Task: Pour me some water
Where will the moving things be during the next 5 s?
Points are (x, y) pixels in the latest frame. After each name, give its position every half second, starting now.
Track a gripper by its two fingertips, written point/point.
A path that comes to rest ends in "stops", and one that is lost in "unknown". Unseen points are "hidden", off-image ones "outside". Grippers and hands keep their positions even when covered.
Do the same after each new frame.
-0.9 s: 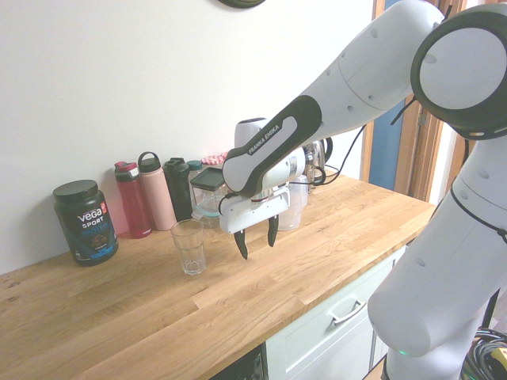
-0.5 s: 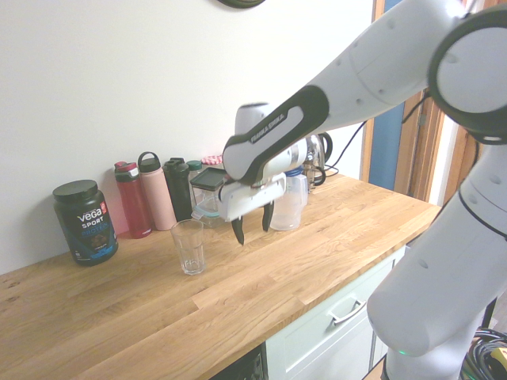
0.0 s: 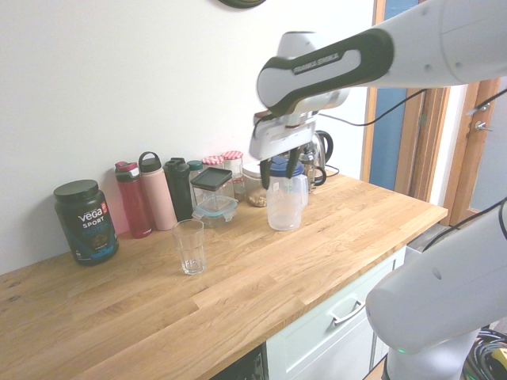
clear plastic pitcher with blue lid: (284, 193) (284, 193) (284, 193) (284, 193) (284, 193) (267, 192) (250, 191) (236, 191) (222, 198) (228, 189) (219, 193)
robot gripper: (266, 189)/(288, 178) (292, 183)/(314, 174) (293, 186)/(313, 178) (293, 190)/(309, 181) (292, 193)/(306, 185) (280, 186)/(290, 179) (269, 178)/(275, 173) (258, 172)/(260, 169) (239, 175)/(237, 172) (239, 168)/(235, 166) (230, 175)/(227, 172)

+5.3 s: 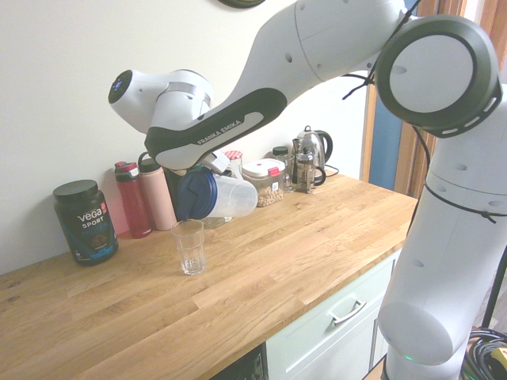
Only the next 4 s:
clear plastic pitcher with blue lid: (215, 195) (211, 191) (208, 185) (237, 169) (268, 170) (288, 187) (292, 183) (293, 188) (295, 192)
robot gripper: (226, 178)/(223, 175) (221, 174)/(218, 171) (219, 165)/(215, 162) (253, 149)/(250, 146) (287, 157)/(288, 154) (306, 177)/(311, 173) (307, 180)/(322, 174) (308, 184)/(322, 177) (309, 188)/(323, 180)

